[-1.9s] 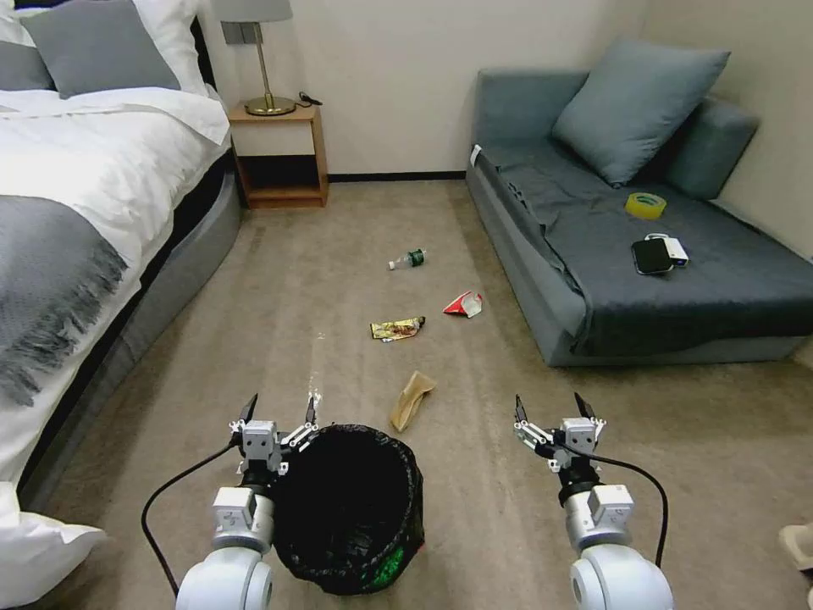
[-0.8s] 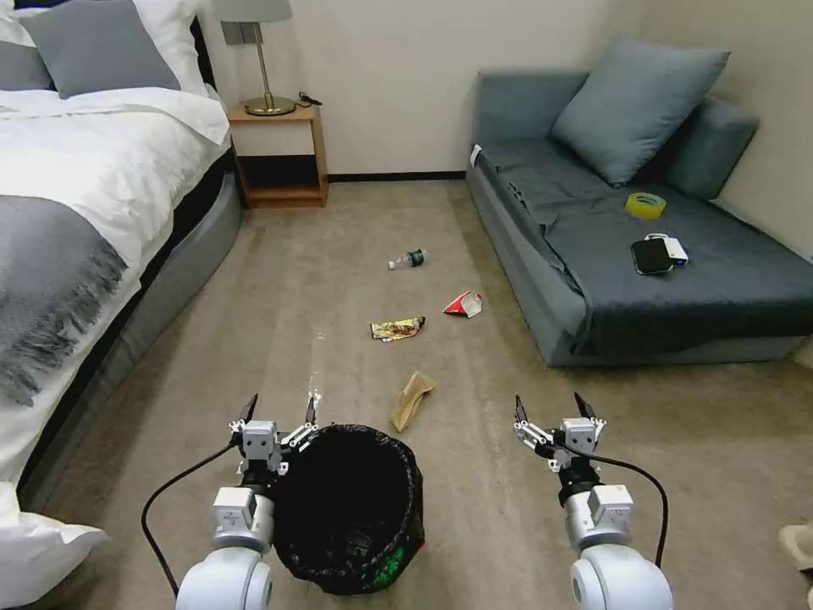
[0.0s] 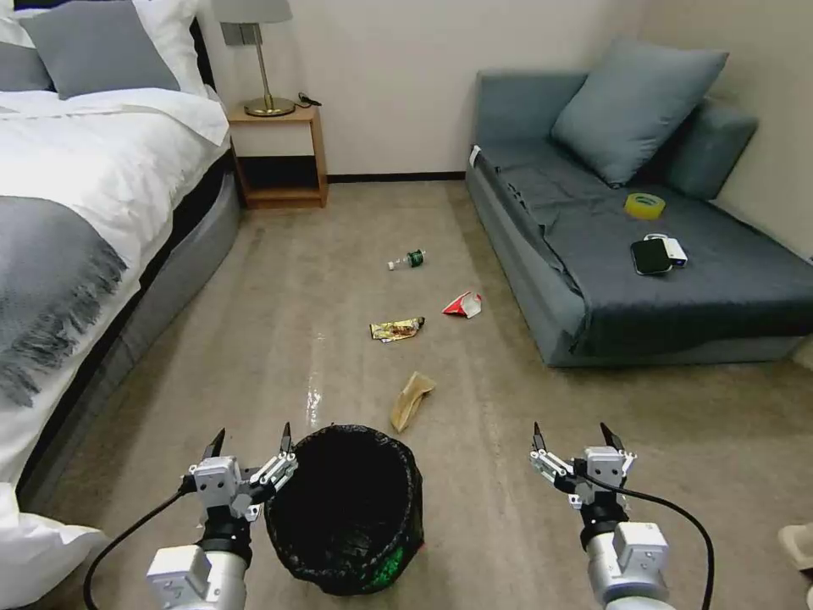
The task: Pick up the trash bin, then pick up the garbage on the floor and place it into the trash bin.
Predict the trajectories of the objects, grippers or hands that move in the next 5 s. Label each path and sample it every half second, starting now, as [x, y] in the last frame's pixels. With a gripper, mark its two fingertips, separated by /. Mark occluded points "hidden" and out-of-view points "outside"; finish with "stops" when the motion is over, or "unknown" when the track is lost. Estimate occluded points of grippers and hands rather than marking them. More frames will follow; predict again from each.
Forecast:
trash bin with black liner: [347, 510] [347, 510] [347, 510] [343, 509] [343, 501] [345, 492] [344, 481] [330, 464] [315, 447] [306, 441] [297, 437]
brown paper bag: [412, 400] [412, 400] [412, 400] [412, 400] [412, 400] [412, 400] [412, 400] [412, 400] [412, 400] [412, 435] [412, 477]
gold snack wrapper: [398, 329] [398, 329] [398, 329] [398, 329] [398, 329] [398, 329] [398, 329] [398, 329] [398, 329] [397, 351] [396, 378]
robot's left gripper: [223, 439]/[289, 431] [222, 467]/[285, 455] [239, 501]/[296, 487] [249, 499]/[300, 486] [276, 491]/[300, 485] [288, 481]/[291, 480] [282, 455]/[285, 455] [262, 440]/[265, 440] [248, 433]/[251, 432] [242, 425]/[245, 424] [237, 425]/[239, 424]
robot's right gripper: [604, 430]/[538, 429] [600, 430]/[534, 431] [594, 434]/[529, 434] [591, 437]/[527, 435] [595, 438]/[531, 436] [593, 435]/[529, 433] [588, 431]/[525, 430] [582, 421]/[518, 426] [572, 421]/[509, 430] [570, 421]/[508, 429] [564, 423]/[503, 432]

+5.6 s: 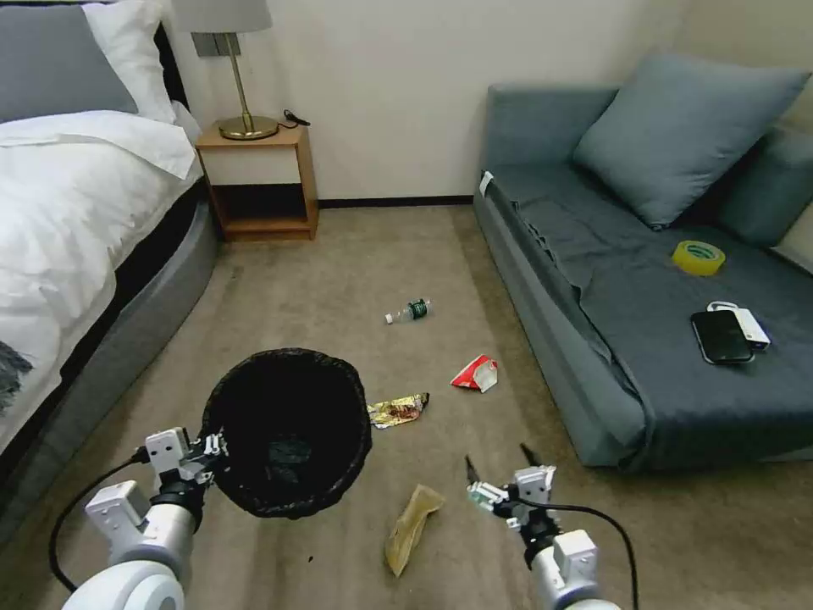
trash bin with black liner: [287, 433] [259, 440] [235, 442] [223, 449] [212, 455] [229, 453] [254, 449] [280, 446] [311, 449] [329, 455] [332, 457]
brown paper bag: [412, 529] [412, 529] [412, 529] [411, 530] [410, 532] [419, 490] [429, 437] [432, 383] [393, 364] [343, 400] [324, 434]
robot's left gripper: [218, 423]/[221, 422] [192, 429]/[195, 428] [167, 434]/[170, 433] [154, 444]/[157, 443] [139, 451]/[142, 449] [147, 448]/[150, 447] [176, 442]/[179, 441] [215, 437]/[218, 436] [252, 438]/[254, 438] [271, 442]/[274, 441] [276, 442]/[279, 441]
robot's right gripper: [523, 451]/[469, 463] [466, 486]/[420, 497] [441, 500]/[397, 504] [444, 515]/[400, 522] [439, 519]/[405, 525] [432, 518]/[422, 520] [433, 471]/[433, 471] [444, 368]/[444, 368] [409, 343]/[408, 343] [345, 391]/[340, 394] [336, 422]/[321, 435]

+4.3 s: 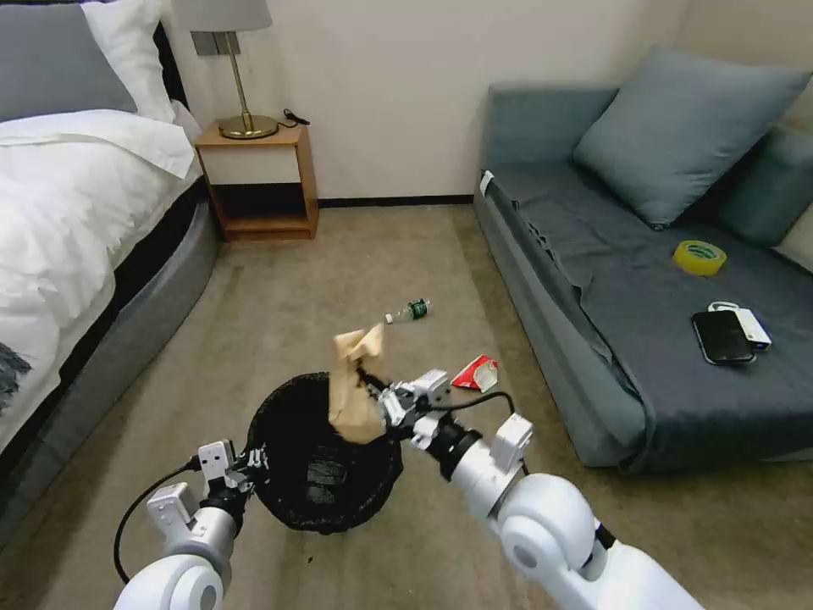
trash bin with black liner: [324, 452] [337, 460] [324, 452] [304, 441] [282, 430] [267, 424] [260, 424] [256, 424] [248, 424] [240, 423] [241, 424]
brown paper bag: [357, 385] [321, 422] [329, 452] [317, 453] [296, 441] [282, 436] [276, 436] [272, 436] [265, 435] stops
gold snack wrapper: hidden [395, 410] [395, 410] [395, 410] [395, 410] [395, 410] [395, 413] [394, 419] [394, 437] [394, 458] [394, 487]
robot's left gripper: [259, 438]/[262, 438] [277, 444]/[280, 443] [267, 439]/[269, 438] [232, 431]/[235, 430] [218, 420]/[220, 419] [195, 417]/[198, 416] [192, 417]/[195, 416] [188, 419]/[191, 418] [178, 420]/[181, 418] [170, 419]/[173, 418] [170, 420]/[173, 419]
robot's right gripper: [380, 362]/[380, 362] [330, 417]/[323, 423] [356, 418]/[325, 444] [465, 376]/[412, 403] [519, 389]/[459, 408] [522, 403]/[463, 421] [518, 405]/[459, 422] [517, 405]/[459, 422] [514, 407]/[456, 424] [510, 407]/[453, 425] [504, 408]/[448, 426]

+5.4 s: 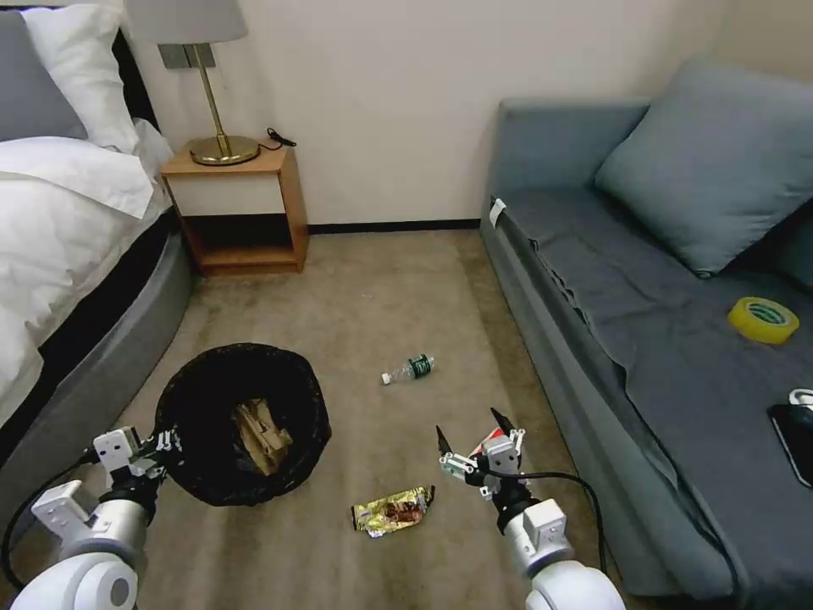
robot's right gripper: [494, 414]/[440, 432] [462, 423]/[416, 441] [456, 449]/[420, 469] [438, 483]/[407, 507] [433, 488]/[403, 512] [433, 494]/[403, 518] [438, 480]/[407, 501] [440, 492]/[410, 513] [438, 499]/[408, 523] [430, 501]/[411, 516] [421, 512]/[418, 514]

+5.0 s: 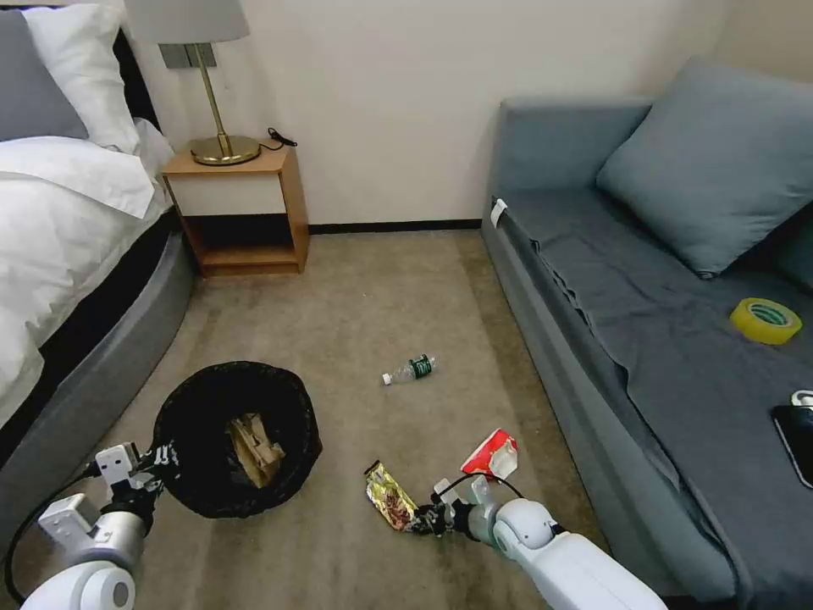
trash bin with black liner: [236, 438] [239, 438] [241, 443] [244, 444] [243, 445] [242, 447] [242, 447] [241, 448] [241, 449] [249, 449] [264, 449]
brown paper bag: [255, 449] [258, 447] [259, 452] [260, 454] [260, 455] [259, 457] [260, 457] [259, 458] [259, 458] [267, 458] [280, 460]
gold snack wrapper: [393, 498] [397, 492] [401, 487] [401, 487] [401, 487] [401, 487] [401, 487] [398, 481] [394, 470] [401, 422] [370, 399]
robot's left gripper: [171, 434]/[174, 433] [173, 432]/[176, 431] [175, 437]/[178, 436] [179, 438]/[182, 437] [176, 439]/[178, 438] [176, 442]/[179, 441] [178, 441]/[180, 440] [177, 443]/[179, 442] [176, 443]/[179, 442] [184, 443]/[186, 442] [208, 441]/[211, 440]
robot's right gripper: [421, 512]/[418, 514] [421, 506]/[421, 507] [425, 478]/[425, 478] [427, 481]/[421, 486] [434, 492]/[412, 511] [436, 495]/[406, 522] [434, 497]/[404, 524] [425, 502]/[410, 516] [412, 509]/[412, 509] [412, 468]/[412, 468] [408, 386]/[408, 386]

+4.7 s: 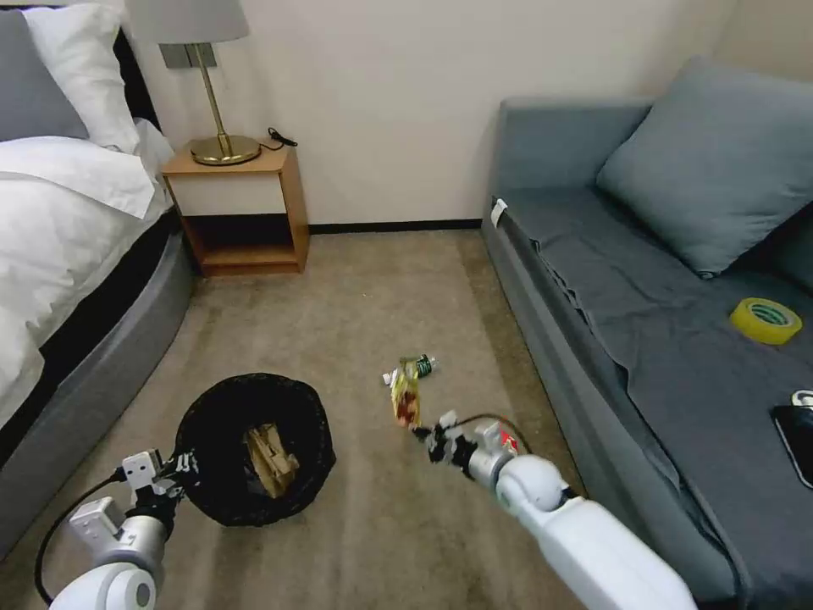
trash bin with black liner: [254, 449] [270, 450] [287, 451] [293, 452] [292, 452] [289, 452] [286, 452] [285, 445] stops
brown paper bag: [272, 459] [285, 460] [298, 462] [304, 463] [305, 464] [304, 461] [303, 458] [301, 450] stops
gold snack wrapper: [406, 394] [345, 402] [284, 411] [266, 417] [277, 421] [291, 458] [293, 471] [291, 464] stops
robot's left gripper: [192, 443]/[195, 442] [221, 438]/[223, 437] [235, 440]/[237, 440] [234, 443]/[237, 442] [233, 442]/[236, 441] [230, 443]/[232, 442] [226, 442]/[228, 441] [222, 439]/[224, 438] stops
robot's right gripper: [417, 432]/[416, 432] [383, 384]/[383, 385] [300, 447]/[300, 447] [290, 471]/[290, 472] [306, 459]/[296, 472] [332, 441]/[302, 479] [396, 392]/[359, 423] [471, 422]/[431, 436] [497, 444]/[454, 444] [526, 448]/[484, 443] [524, 457]/[486, 451]

